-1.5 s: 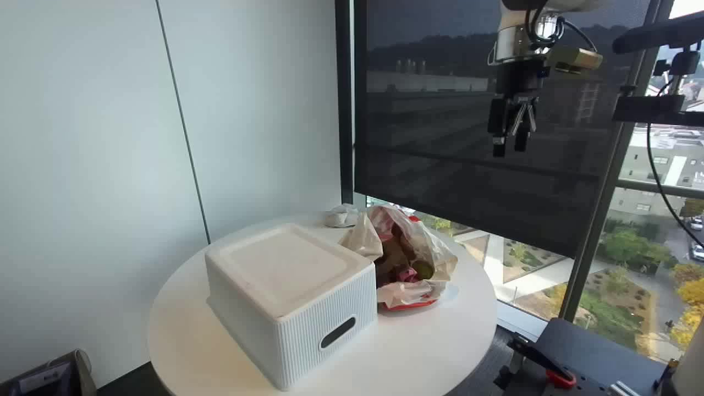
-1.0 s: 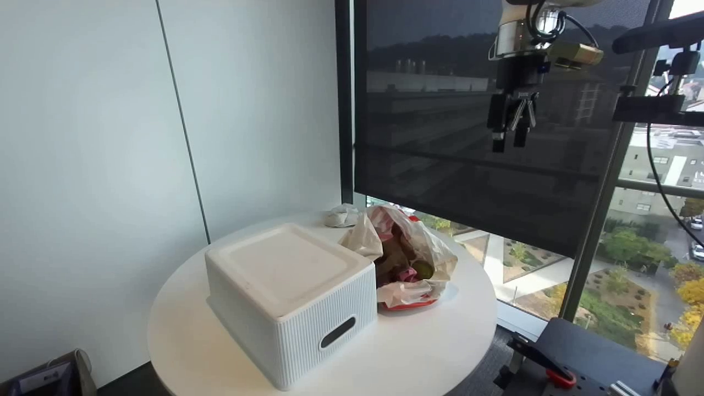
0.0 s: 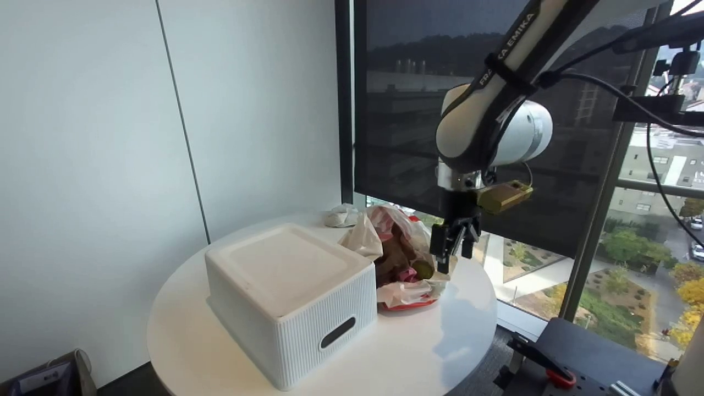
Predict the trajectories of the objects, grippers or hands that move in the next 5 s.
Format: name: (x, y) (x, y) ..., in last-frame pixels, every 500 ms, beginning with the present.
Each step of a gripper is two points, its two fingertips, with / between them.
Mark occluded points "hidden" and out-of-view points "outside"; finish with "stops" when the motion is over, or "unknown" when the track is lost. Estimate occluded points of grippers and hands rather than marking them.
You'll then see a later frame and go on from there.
white and red plastic bag: (401, 257) (401, 257) (401, 257) (401, 257) (400, 253) (415, 254) stops
brown plush animal: (393, 254) (392, 256) (391, 257) (391, 257) (391, 254) (409, 255) (410, 252) (383, 234) (330, 246) (277, 257) (237, 261)
pink cloth: (403, 272) (403, 272) (403, 272) (403, 271) (404, 266) (421, 265) (423, 269) (415, 265) stops
red plush radish with green leaves: (418, 270) (418, 270) (418, 270) (418, 269) (419, 263) (434, 264) (432, 272) (419, 277) stops
gripper: (467, 255)/(446, 270) (403, 269)/(377, 283) (408, 254)/(384, 266) (408, 257)/(384, 269) (403, 254)/(389, 261) (420, 251)/(415, 254) (426, 252)/(421, 254) (399, 212)/(394, 214) (363, 202)/(359, 203) (295, 250)/(290, 253) (254, 260)/(249, 265)

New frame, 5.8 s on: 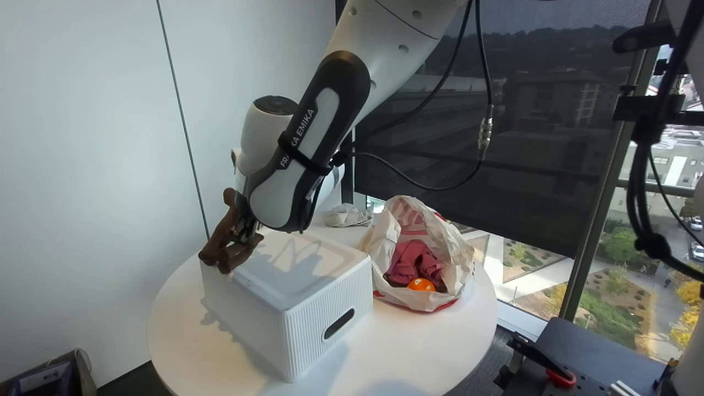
brown plush animal: (230, 234) (240, 235) (250, 235) stops
gripper: (246, 237)/(243, 242) (258, 223)/(251, 234) (273, 206)/(258, 231) (330, 176)/(318, 199) (419, 180)/(406, 202) (450, 220)/(436, 242) (441, 244)/(425, 265) (430, 248)/(413, 267) (419, 249)/(401, 266) (423, 251)/(405, 266) (420, 259)/(411, 267)

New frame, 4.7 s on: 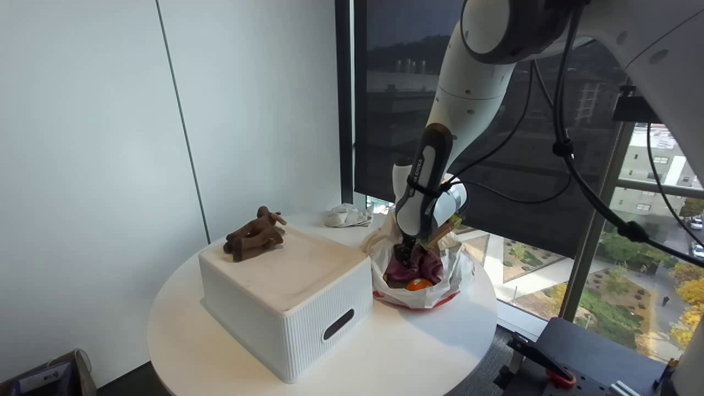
pink cloth: (415, 266) (415, 266) (417, 265) (420, 263) (376, 230) (329, 194) (289, 239) (287, 268) (280, 267) (271, 258) (266, 254)
gripper: (424, 254)/(408, 267) (420, 261)/(414, 266) (433, 262)/(431, 264) (431, 241)/(429, 242) (395, 183)/(394, 184) (354, 130)/(352, 130) (315, 198)/(314, 199) (306, 263)/(305, 266) (266, 252)/(264, 255) (256, 225)/(254, 228) (276, 229)/(272, 238)

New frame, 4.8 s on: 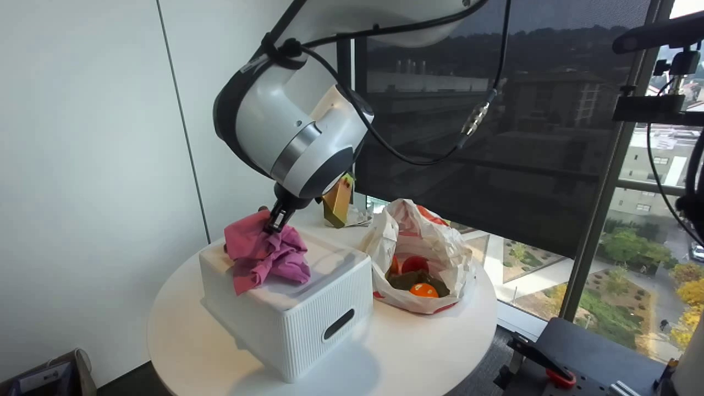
gripper: (268, 227)/(267, 230) (286, 228)/(278, 246) (328, 212)/(315, 237) (395, 210)/(381, 231) (429, 246)/(415, 267) (423, 252)/(405, 271) (426, 250)/(404, 265) (428, 254)/(405, 267) (430, 258)/(407, 271) (427, 262)/(410, 272) (422, 265)/(417, 268)

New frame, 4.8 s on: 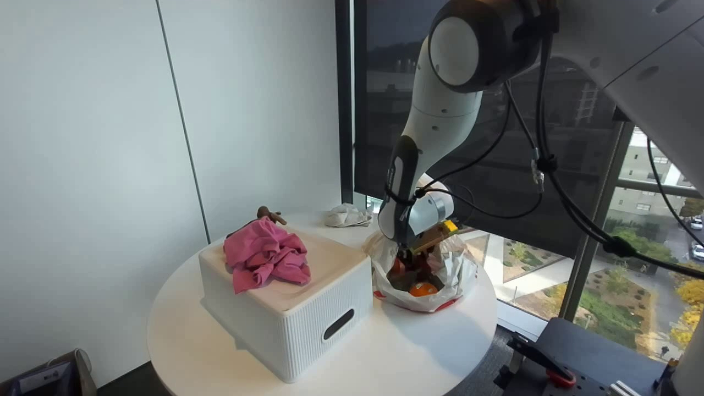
red plush radish with green leaves: (414, 275) (410, 253) (407, 231) (395, 222) (344, 264) (299, 291) (302, 295) stops
gripper: (424, 264)/(413, 270) (423, 253)/(419, 256) (426, 225)/(422, 228) (386, 204)/(382, 206) (335, 249)/(332, 252) (286, 267)/(283, 271) (288, 276)/(286, 281) (292, 268)/(282, 283) (298, 233)/(280, 255) (375, 208)/(358, 223) (436, 226)/(418, 241)

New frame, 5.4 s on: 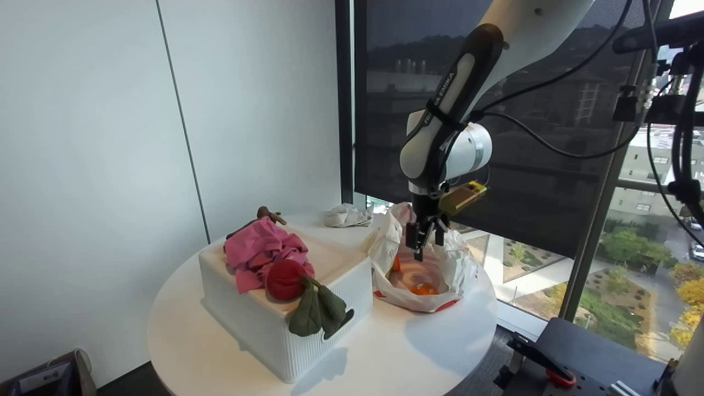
orange fruit: (425, 294) (425, 294) (425, 294) (425, 294) (425, 294) (422, 287) (415, 267) (395, 255) (338, 260) (316, 262) (316, 257)
gripper: (439, 245)/(420, 259) (443, 263)/(423, 277) (443, 277)/(422, 292) (436, 283)/(415, 298) (437, 287)/(417, 303) (433, 291)/(417, 303) (429, 257)/(415, 272) (406, 242)/(397, 259) (347, 248)/(337, 269) (323, 252)/(316, 276) (325, 242)/(317, 269)

